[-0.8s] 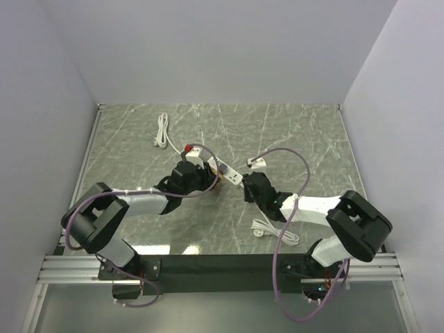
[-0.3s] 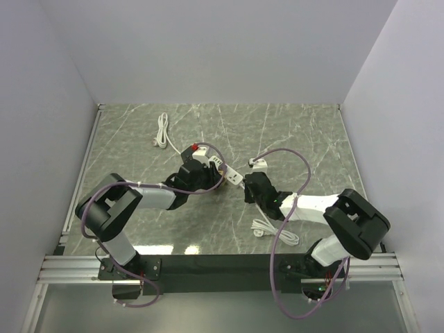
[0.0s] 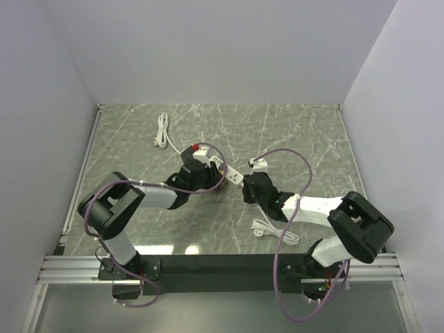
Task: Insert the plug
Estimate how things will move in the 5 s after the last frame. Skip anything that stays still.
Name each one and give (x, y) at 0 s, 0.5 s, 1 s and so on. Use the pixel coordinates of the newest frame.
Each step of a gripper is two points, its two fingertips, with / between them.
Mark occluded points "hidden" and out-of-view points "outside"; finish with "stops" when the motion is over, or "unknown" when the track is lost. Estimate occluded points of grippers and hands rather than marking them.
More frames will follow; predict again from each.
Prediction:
robot's left gripper: (219, 177)/(224, 178) (220, 177)/(224, 177) (219, 176)/(224, 177) (216, 174)/(221, 175) (215, 172)/(220, 173) (210, 169)/(216, 170) (209, 176)/(215, 177) (209, 179)/(215, 178) (215, 177)/(221, 176) stops
robot's right gripper: (243, 190)/(246, 189) (243, 191)/(248, 190) (245, 193)/(253, 192) (244, 195)/(244, 195) (226, 206)/(226, 206) (220, 208)/(225, 206) (224, 198)/(240, 194) (239, 183)/(254, 182) (240, 176)/(255, 176) stops

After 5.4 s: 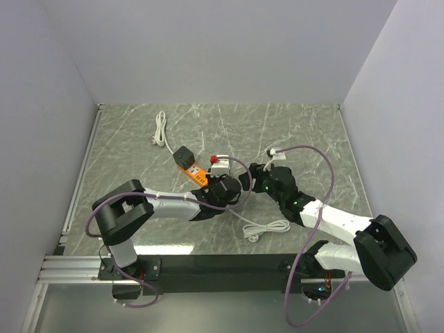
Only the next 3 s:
robot's left gripper: (219, 178)/(225, 178) (220, 179)/(226, 179) (221, 179)/(227, 179) (219, 180)/(233, 181) (212, 183)/(235, 186) (181, 159)/(204, 158) (145, 160)/(168, 152)
robot's right gripper: (240, 176)/(254, 174) (239, 176)/(254, 175) (240, 176)/(254, 175) (241, 175)/(256, 174) (248, 171)/(266, 170) (261, 165)/(281, 166) (271, 162)/(291, 164)

